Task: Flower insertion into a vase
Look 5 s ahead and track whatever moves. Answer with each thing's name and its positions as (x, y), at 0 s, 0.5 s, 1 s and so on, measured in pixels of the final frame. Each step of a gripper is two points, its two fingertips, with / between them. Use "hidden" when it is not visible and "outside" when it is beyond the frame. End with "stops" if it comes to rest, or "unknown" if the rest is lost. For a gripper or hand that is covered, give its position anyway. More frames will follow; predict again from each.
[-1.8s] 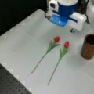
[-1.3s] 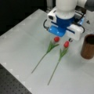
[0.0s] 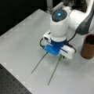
red tulip with green stem: (59, 60) (59, 60) (59, 60) (59, 60) (58, 60) (59, 60) (60, 59) (61, 54) (62, 43) (65, 31) (73, 23)
gripper: (53, 51)/(64, 57) (53, 54)/(63, 60) (53, 56)/(63, 62) (53, 58)/(62, 65) (53, 59)/(60, 64) (55, 62)/(57, 63) (57, 63)/(57, 63) (59, 56)/(59, 57) (60, 45)/(60, 46) (63, 33)/(63, 34) (67, 26)/(68, 27)

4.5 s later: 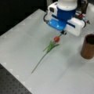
red tulip with green stem: (65, 31) (73, 23) (84, 17) (91, 25) (91, 26) (92, 31) (92, 32) (92, 32) (92, 36) (92, 39) (92, 40)
gripper: (63, 33)/(63, 34) (67, 26)/(68, 27) (82, 18)/(83, 18) outside outside outside outside outside outside outside outside

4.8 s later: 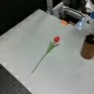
red tulip with green stem: (92, 39) (92, 41) (92, 41) (92, 41) (92, 41) (92, 40) (92, 41) (92, 41) stops
gripper: outside outside outside outside outside outside outside (90, 26)/outside (86, 27)/outside (77, 22)/(91, 30) (61, 18)/(74, 25)

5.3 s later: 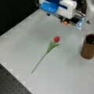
gripper: (49, 16)/(61, 22) (38, 23)/(48, 28) (40, 30)/(50, 35) (40, 40)/(50, 46) (41, 47)/(50, 53) (41, 50)/(50, 55) (41, 51)/(50, 56) (41, 51)/(50, 56) (45, 54)/(49, 56) (47, 55)/(47, 55) (47, 53)/(47, 54)

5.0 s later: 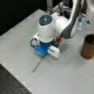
red tulip with green stem: (48, 52) (52, 41) (57, 29) (62, 26) (67, 23) (73, 20) (82, 17) (88, 21) (92, 26) (92, 27) (92, 28)
gripper: (47, 53)/(47, 54) (50, 45)/(50, 45) (57, 29)/(57, 29) (59, 28)/(60, 29) (65, 25)/(66, 25) (72, 22)/(73, 22) (82, 19)/(83, 20) outside outside outside outside

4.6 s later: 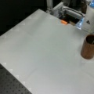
red tulip with green stem: (92, 28) (92, 28) (92, 32) (92, 36) (92, 33) (92, 32) (92, 35) (92, 38) (92, 39) (92, 40) (91, 40)
gripper: outside outside outside outside outside outside outside outside outside (89, 29)/outside (84, 27)/outside

